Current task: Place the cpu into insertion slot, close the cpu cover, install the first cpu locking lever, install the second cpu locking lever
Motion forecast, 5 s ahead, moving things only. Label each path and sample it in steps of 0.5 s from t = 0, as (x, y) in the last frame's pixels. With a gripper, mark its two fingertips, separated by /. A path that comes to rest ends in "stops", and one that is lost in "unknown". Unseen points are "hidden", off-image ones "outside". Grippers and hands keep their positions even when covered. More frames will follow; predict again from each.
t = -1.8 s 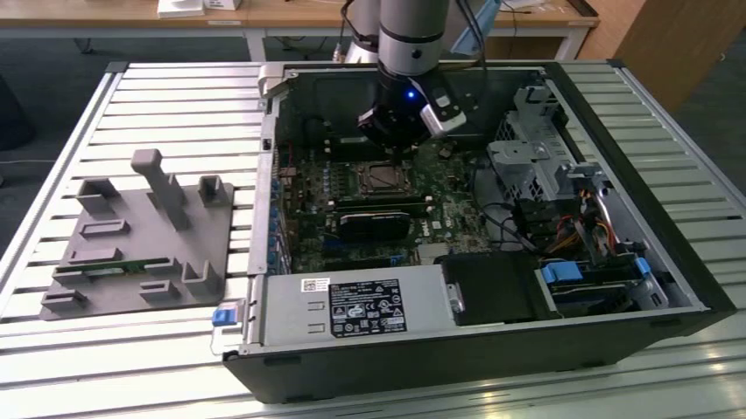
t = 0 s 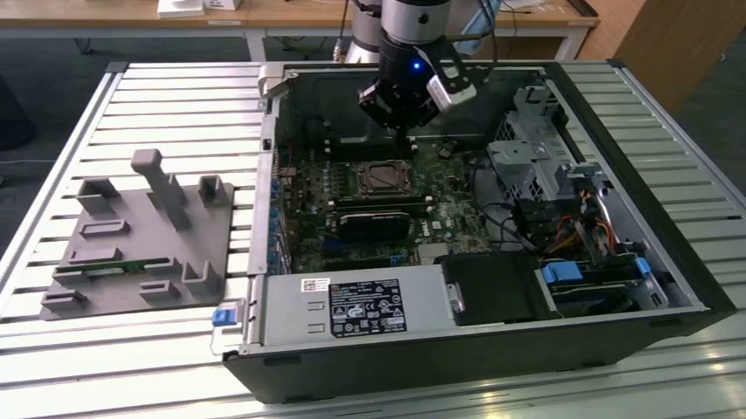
gripper: (398, 155)/(397, 155) (399, 159)/(398, 160) (401, 167)/(400, 167) (401, 167)/(400, 167) (400, 167)/(400, 167) (400, 170)/(400, 170) (401, 175)/(400, 175) (401, 179)/(400, 179) (400, 184)/(399, 184) (391, 185)/(391, 185) (388, 190)/(388, 190)

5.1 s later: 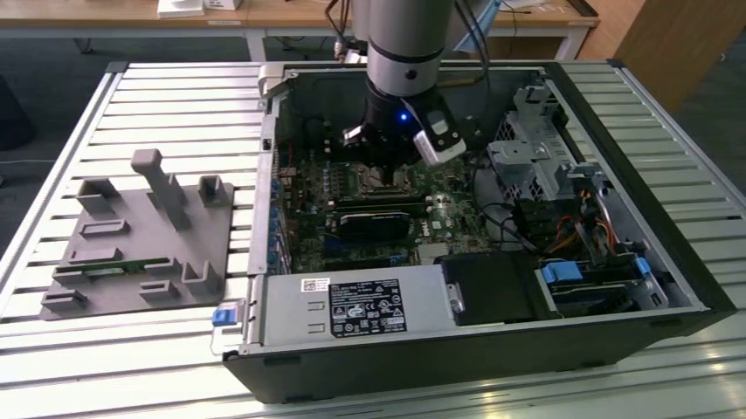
gripper: (386, 190)/(386, 190) (378, 191)/(377, 191) (374, 193)/(373, 193) (374, 193)/(373, 193) (372, 197)/(372, 197) (369, 201)/(368, 201) (368, 203)/(368, 203) stops

